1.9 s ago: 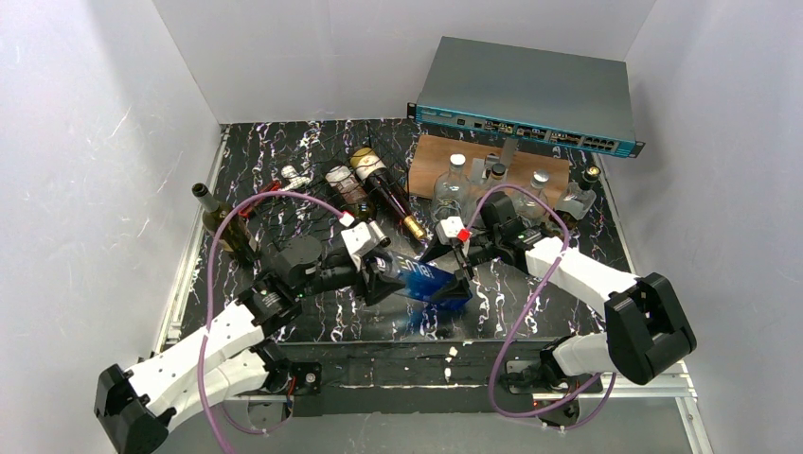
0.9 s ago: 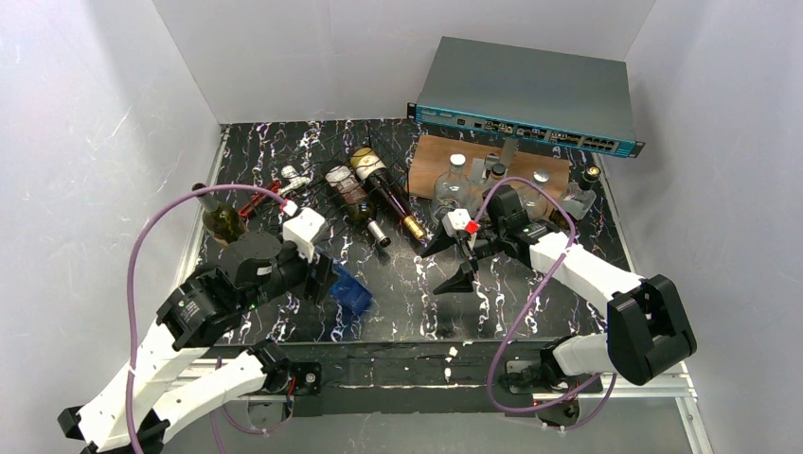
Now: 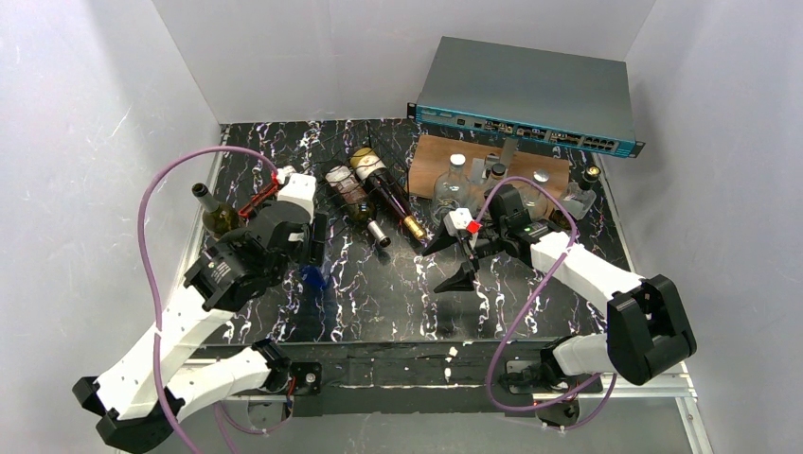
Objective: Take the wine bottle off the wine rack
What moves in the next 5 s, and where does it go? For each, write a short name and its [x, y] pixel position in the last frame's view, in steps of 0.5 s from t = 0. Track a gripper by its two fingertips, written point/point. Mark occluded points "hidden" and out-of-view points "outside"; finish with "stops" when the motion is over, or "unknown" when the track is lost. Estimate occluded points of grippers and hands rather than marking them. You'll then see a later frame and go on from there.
blue square glass bottle: [311, 257] [300, 250] [294, 244] stops
robot's left gripper: [294, 231]/[318, 237] [282, 229]/[307, 230] [272, 228]/[297, 225] [271, 229]/[296, 225] [262, 228]/[303, 219] [258, 224]/[300, 214] [253, 223]/[296, 213] [269, 232]/[308, 226] [327, 235]/[356, 239] [374, 250]/[408, 260] [374, 241]/[413, 242]
robot's right gripper: [434, 290]/[423, 255] [434, 290]/[423, 255] [434, 290]/[423, 255] [434, 289]/[423, 254] [434, 289]/[423, 254] [434, 289]/[424, 254] [434, 289]/[424, 254] [435, 289]/[425, 253] [439, 283]/[430, 248] [444, 277]/[437, 242] [445, 279]/[439, 244]

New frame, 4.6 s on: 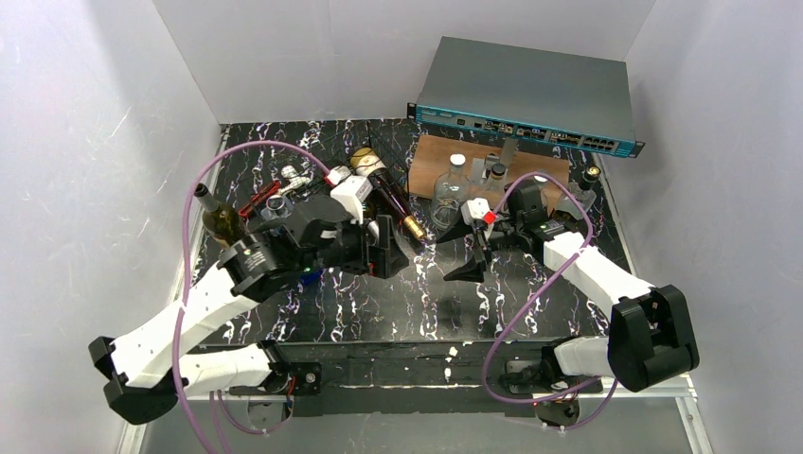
dark wine bottle with silver neck: [355, 202] [355, 202] [355, 202] [355, 202] [355, 202] [356, 201] [361, 203] [368, 215] [373, 226] [378, 237] [381, 248]
robot's left gripper: [374, 250]/[407, 260] [375, 242]/[413, 243] [362, 239]/[394, 232] [361, 238]/[384, 230] [365, 230]/[382, 224] [370, 229]/[381, 224] [368, 230]/[376, 227] [373, 238]/[381, 235] [385, 251]/[393, 248] [390, 262]/[398, 258] [397, 275]/[405, 271]
robot's right gripper: [444, 277]/[437, 242] [445, 279]/[439, 243] [449, 285]/[441, 250] [450, 288]/[441, 254] [451, 291]/[442, 257] stops

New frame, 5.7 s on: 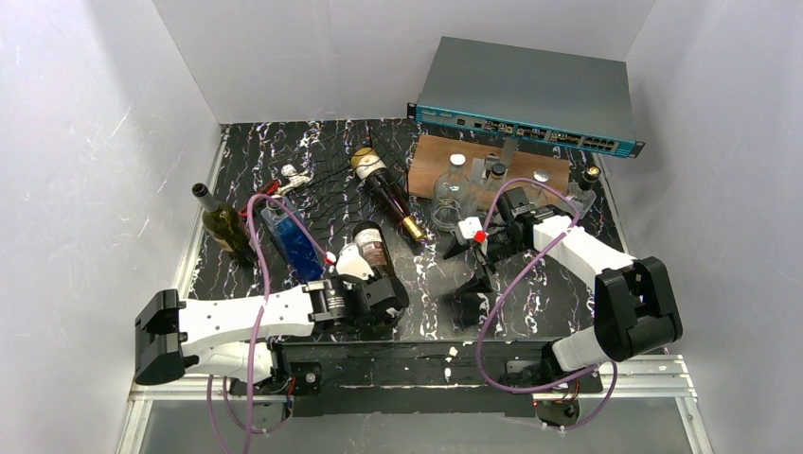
dark wine bottle with silver neck: [376, 262] [380, 272] [384, 283] [389, 288] [394, 293] [399, 294] [403, 294] [403, 293] stops
robot's left gripper: [392, 307]/[400, 303] [390, 322]/[398, 319] [386, 331]/[395, 329] [387, 335]/[397, 335] [394, 331]/[404, 331] [397, 325]/[407, 325] [401, 322]/[410, 321] [400, 319]/[424, 316] [396, 315]/[424, 312] [395, 304]/[419, 305] [386, 274]/[412, 287]
robot's right gripper: [455, 293]/[445, 259] [455, 293]/[444, 259] [446, 302]/[432, 268] [427, 300]/[415, 262] [416, 305]/[406, 267] stops

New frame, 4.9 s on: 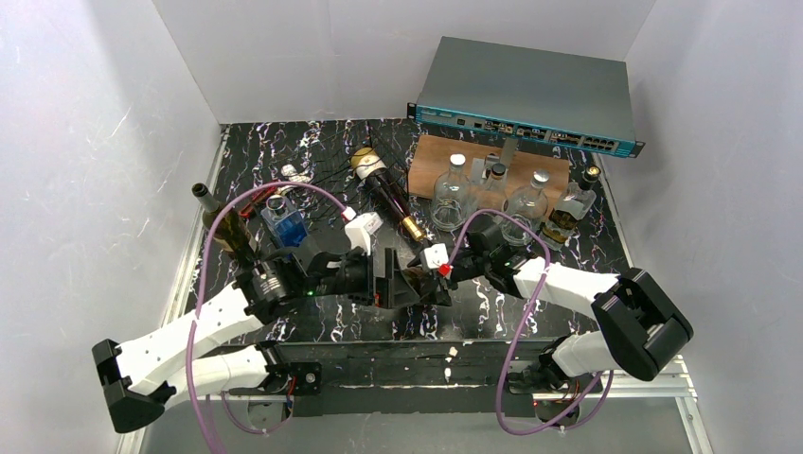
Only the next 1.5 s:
dark wine bottle with silver neck: [406, 288] [406, 287] [403, 288] [390, 296]
robot's left gripper: [392, 289]/[417, 298] [382, 275]/[409, 291] [352, 284]/[382, 296] [333, 302]/[363, 296]

